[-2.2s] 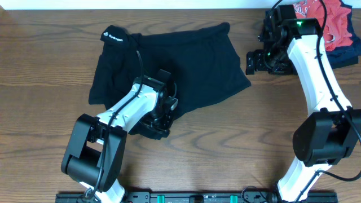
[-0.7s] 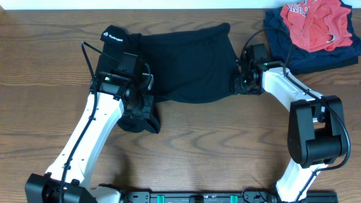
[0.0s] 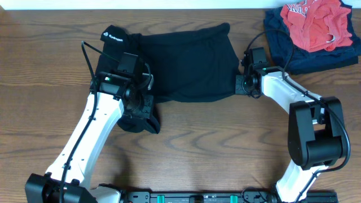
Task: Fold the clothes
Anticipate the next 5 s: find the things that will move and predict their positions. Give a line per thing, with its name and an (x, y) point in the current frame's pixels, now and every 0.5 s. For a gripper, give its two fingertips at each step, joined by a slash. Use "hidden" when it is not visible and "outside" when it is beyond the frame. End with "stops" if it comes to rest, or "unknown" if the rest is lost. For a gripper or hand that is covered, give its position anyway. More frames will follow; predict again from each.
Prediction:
black t-shirt: (161, 73) (173, 79) (175, 83) (175, 83) (175, 83) (174, 85) (174, 83) (177, 81) (176, 79) stops
robot's left gripper: (144, 110)/(145, 111) (146, 114)/(148, 115) (158, 138)/(175, 144) (152, 145)/(170, 148) (153, 133)/(157, 133) (142, 142)/(142, 142) (115, 136)/(116, 136) (112, 116)/(113, 116) (115, 90)/(115, 89) (111, 89)/(111, 89) (104, 93)/(117, 90)
robot's right gripper: (243, 89)/(243, 89) (271, 95)/(271, 95) (272, 94)/(272, 94) (272, 91)/(272, 91) (272, 90)/(272, 90) (272, 91)/(272, 91) (273, 101)/(273, 101) (271, 100)/(271, 100) (260, 77)/(260, 77) (259, 68)/(259, 68) (246, 81)/(252, 82)

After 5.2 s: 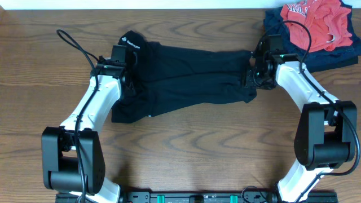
robot's left gripper: (97, 94)/(122, 90) (104, 60)/(132, 58) (106, 46)/(130, 43) (113, 43)/(134, 40) (124, 43)/(125, 43) (117, 30)/(118, 30) (120, 20)/(120, 20) (121, 22)/(122, 22) (121, 22)/(122, 22) (121, 22)/(122, 22) (122, 39)/(123, 39)
robot's right gripper: (242, 82)/(257, 84) (245, 53)/(267, 52) (238, 53)/(260, 51) (238, 54)/(259, 51) (239, 53)/(258, 51) (236, 54)/(253, 53) (230, 59)/(244, 59) (229, 56)/(241, 55) (236, 50)/(236, 50) (239, 50)/(239, 50) (248, 51)/(248, 51)

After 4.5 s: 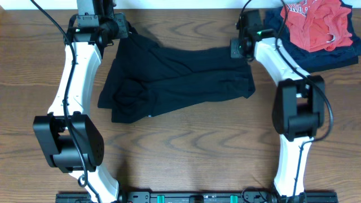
black t-shirt: (170, 76) (171, 82) (171, 87) (171, 88) (171, 88) (171, 88) (172, 88) (179, 88) (191, 86) (179, 87) (176, 87)
robot's left gripper: (121, 22)/(122, 22) (122, 39)/(123, 39) (114, 73)/(115, 73) (103, 92)/(125, 91) (85, 78)/(113, 73) (83, 78)/(111, 73) (83, 78)/(111, 73) (78, 79)/(105, 73) (74, 80)/(101, 74) stops
robot's right gripper: (239, 50)/(239, 50) (248, 51)/(248, 51) (255, 61)/(255, 61) (244, 71)/(262, 72) (247, 69)/(267, 68) (241, 73)/(257, 72) (245, 79)/(249, 79) (260, 81)/(260, 81) (257, 68)/(257, 68) (209, 77)/(209, 77) (189, 86)/(201, 83)

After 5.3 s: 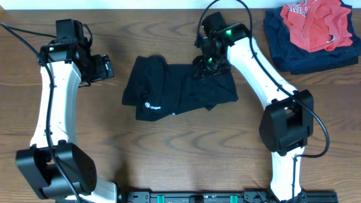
black t-shirt: (176, 87) (176, 87) (176, 87) (180, 88) (175, 90) (175, 90) (175, 90) (175, 90) (175, 90) (175, 90) (169, 91)
robot's left gripper: (83, 78)/(110, 72) (114, 89)/(135, 86) (125, 92)/(141, 90) (133, 96)/(133, 96) (108, 81)/(108, 81) (104, 87)/(118, 83) (124, 87)/(139, 88) (123, 84)/(138, 87) (121, 87)/(136, 90) (128, 89)/(134, 90) (129, 93)/(129, 93)
robot's right gripper: (197, 76)/(210, 73) (209, 73)/(223, 71) (209, 73)/(222, 71) (210, 73)/(221, 71) (212, 68)/(212, 68) (208, 76)/(214, 76) (220, 78)/(227, 78) (222, 78)/(230, 78) (222, 78)/(230, 78) (222, 78)/(230, 78) (220, 75)/(227, 75)

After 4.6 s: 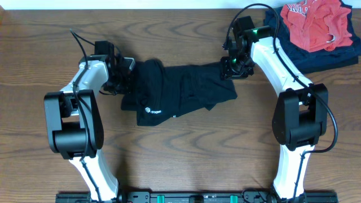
black t-shirt: (175, 90) (167, 92) (160, 92) (161, 87) (178, 85) (189, 88) (190, 86) (190, 86) stops
robot's left gripper: (131, 90)/(134, 90) (124, 95)/(125, 95) (115, 93)/(116, 93) (117, 77)/(118, 77) (174, 62)/(175, 62) (190, 71)/(191, 71) (203, 66)/(225, 76) (156, 43)/(183, 48) (122, 59)/(150, 58) (116, 62)/(145, 60) (112, 63)/(141, 61)
robot's right gripper: (222, 78)/(230, 78) (219, 74)/(224, 74) (204, 74)/(204, 74) (202, 86)/(202, 86) (201, 86)/(201, 86) (211, 58)/(211, 58) (245, 28)/(245, 28) (238, 43)/(247, 44) (206, 72)/(221, 71) (201, 84)/(217, 82) (204, 86)/(206, 85)

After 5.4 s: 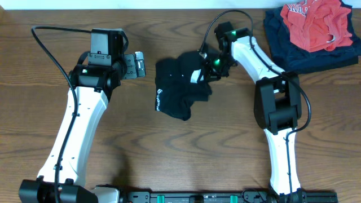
black t-shirt: (183, 83) (210, 36) (264, 6) hidden (309, 8) (322, 16) (323, 18) (321, 18) stops
robot's right gripper: (200, 81)/(200, 81) (216, 28)/(216, 28) outside outside outside (331, 36)/(339, 47) (344, 10)/outside outside (307, 11)/(330, 17) (316, 4)/(341, 10) outside

